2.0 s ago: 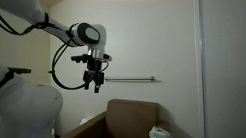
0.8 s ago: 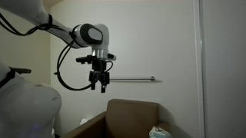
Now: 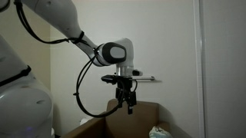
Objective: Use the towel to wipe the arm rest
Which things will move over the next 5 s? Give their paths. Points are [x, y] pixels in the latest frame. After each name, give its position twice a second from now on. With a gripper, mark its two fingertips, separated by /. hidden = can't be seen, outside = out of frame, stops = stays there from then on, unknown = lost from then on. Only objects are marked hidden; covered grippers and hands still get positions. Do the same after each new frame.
gripper: [130, 114]/[121, 108] [130, 115]/[121, 109] [149, 122]/[139, 116] [152, 123]/[142, 117] [160, 129]/[150, 124] [162, 134]/[153, 128] [163, 133]/[153, 128] [165, 134]/[155, 129] outside/[156, 136] outside outside/[160, 136]

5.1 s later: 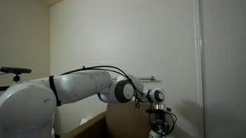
white and blue towel: [161, 135] [161, 135] [161, 134] [160, 135] [159, 136] [160, 135] [161, 135] [161, 133] [161, 129] [162, 128] [161, 130]
gripper: outside/[160, 136] [162, 136]/[159, 136] [162, 136]/[159, 135] [160, 136]/[157, 135] outside [160, 136]/[158, 136] [158, 136]/[157, 136] [164, 136]/[162, 136] [167, 127]/[166, 127] [167, 129]/[167, 128] [166, 130]/[166, 130]

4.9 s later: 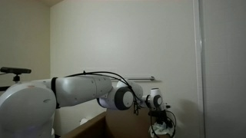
white and blue towel: [161, 130] [161, 131] [163, 133] [164, 133] [166, 132] [167, 131] [168, 127] [163, 131] stops
gripper: [167, 130]/[166, 130] [165, 132]/[164, 132] [166, 135]/[166, 134] [167, 135]/[166, 135] [168, 136]/[167, 136] [172, 126]/[172, 126] [174, 120]/[173, 120] [161, 132]/[160, 132] [163, 133]/[162, 133] [166, 131]/[165, 131] [164, 130]/[163, 130]

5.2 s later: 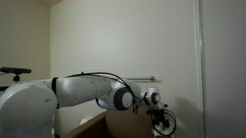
white and blue towel: [162, 129] [160, 133] [159, 134] [160, 132] [161, 130] [162, 130] [161, 131] [161, 132] [160, 133] [161, 130] [163, 126]
gripper: [163, 131]/[163, 131] [159, 135]/[158, 135] outside [160, 136]/[159, 136] [162, 131]/[161, 131] [162, 131]/[162, 131] [161, 135]/[161, 135] outside outside [161, 132]/[161, 132] [164, 122]/[164, 122]

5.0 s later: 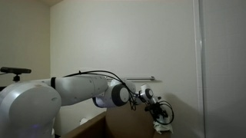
white and blue towel: [163, 126] [163, 128] [162, 130] [160, 133] [160, 133] [161, 132] [162, 131] [162, 130] [162, 131] [160, 133] [160, 133]
gripper: [164, 122]/[164, 122] [165, 130]/[164, 130] [163, 132]/[163, 132] [158, 135]/[157, 135] outside outside [163, 129]/[162, 129] [164, 131]/[163, 131] [163, 134]/[162, 134] outside outside

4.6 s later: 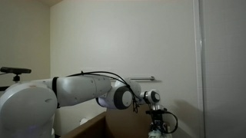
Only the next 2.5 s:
gripper: outside outside [162, 134]/[161, 134] [165, 130]/[159, 130] [167, 122]/[157, 123] [165, 114]/[155, 115]

